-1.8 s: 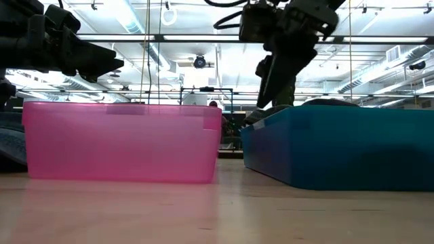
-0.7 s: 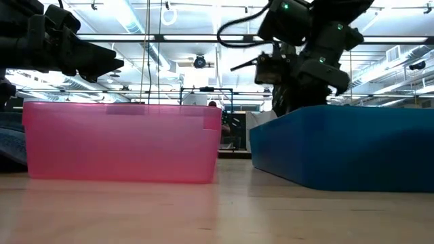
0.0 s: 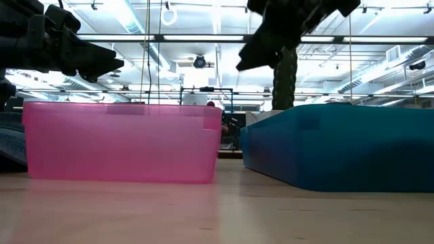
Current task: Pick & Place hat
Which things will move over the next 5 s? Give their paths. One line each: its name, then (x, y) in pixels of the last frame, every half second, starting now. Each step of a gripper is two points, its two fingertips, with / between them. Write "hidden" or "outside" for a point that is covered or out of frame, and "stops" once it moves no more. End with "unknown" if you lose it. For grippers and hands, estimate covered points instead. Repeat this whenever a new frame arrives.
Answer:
robot's left gripper: (124, 63)/(116, 55) (124, 63)/(116, 55) (124, 63)/(116, 55) (124, 63)/(116, 55) (124, 63)/(116, 55) (124, 63)/(116, 55) (124, 61)/(117, 52) (125, 58)/(119, 50) (122, 62)/(125, 59) (116, 63)/(123, 59) (120, 63)/(127, 59)
robot's right gripper: (242, 58)/(239, 69) (254, 20)/(248, 32) (299, 25)/(292, 38) (322, 26)/(315, 38) (339, 28)/(329, 40) (348, 20)/(338, 30) (348, 55)/(338, 60) (347, 70)/(338, 74) (347, 60)/(337, 68) stops

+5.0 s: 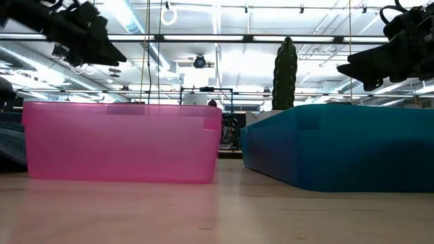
dark grey cap: hidden hidden hidden hidden hidden hidden hidden (198, 107) (219, 83) (250, 69) (283, 50)
robot's left gripper: (120, 63)/(127, 59) (140, 73)/(149, 73) (152, 107)/(157, 103) (151, 132)/(152, 129) (149, 138)/(151, 137) (150, 137)/(150, 137) (164, 124)/(164, 124) (196, 87)/(196, 87) (215, 66)/(215, 66) (245, 51)/(245, 51) (267, 29)/(267, 29)

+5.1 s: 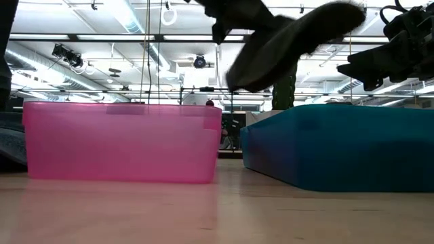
dark grey cap: (290, 45) (309, 44) (312, 64) (315, 83) (317, 99) (317, 102) (314, 109) stops
robot's left gripper: (276, 24)/(276, 24) (292, 25)/(292, 25) (303, 62)/(303, 62) (304, 68)/(306, 65) (304, 43)/(312, 28) (325, 25)/(326, 23) (316, 118)/(316, 118) (308, 84)/(309, 83) (275, 53)/(279, 40) (173, 73)/(162, 56) (28, 36)/outside

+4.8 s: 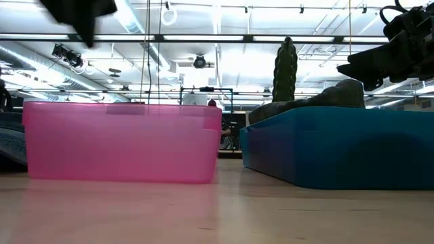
robot's left gripper: (94, 49)/(67, 26) outside outside outside outside outside outside outside outside outside outside

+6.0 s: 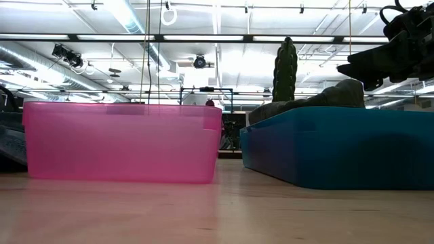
pink plastic bin: (123, 142) (123, 142) (123, 142) (141, 143) (147, 144) (147, 144) (147, 144) (149, 144) (152, 144) stops
blue denim cap: hidden hidden (62, 43) (137, 58) (171, 68) (174, 72) (170, 116) (168, 135) (167, 144) (166, 149) (166, 149)
robot's left gripper: outside outside outside (130, 31)/(129, 30) (163, 52)/(162, 51) (164, 53)/(164, 53) (165, 94)/(164, 94) (168, 127)/(165, 128) (155, 121)/(147, 122) (140, 72)/(129, 68) (74, 84)/(65, 82)

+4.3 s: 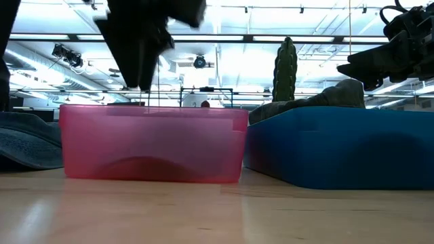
blue denim cap: (20, 141) (20, 141) (20, 141) (20, 142) (19, 141) (64, 56) (138, 62) (168, 96) (163, 136) stops
robot's left gripper: (148, 94)/(138, 92) (100, 75)/(90, 72) (49, 96)/(37, 94) (24, 131)/(5, 130) (8, 127)/(7, 126) (71, 40)/(71, 40) (139, 41)/(139, 40) (169, 72)/(169, 72) (172, 115)/(172, 115) (175, 128)/(173, 128) (174, 99)/(169, 94)

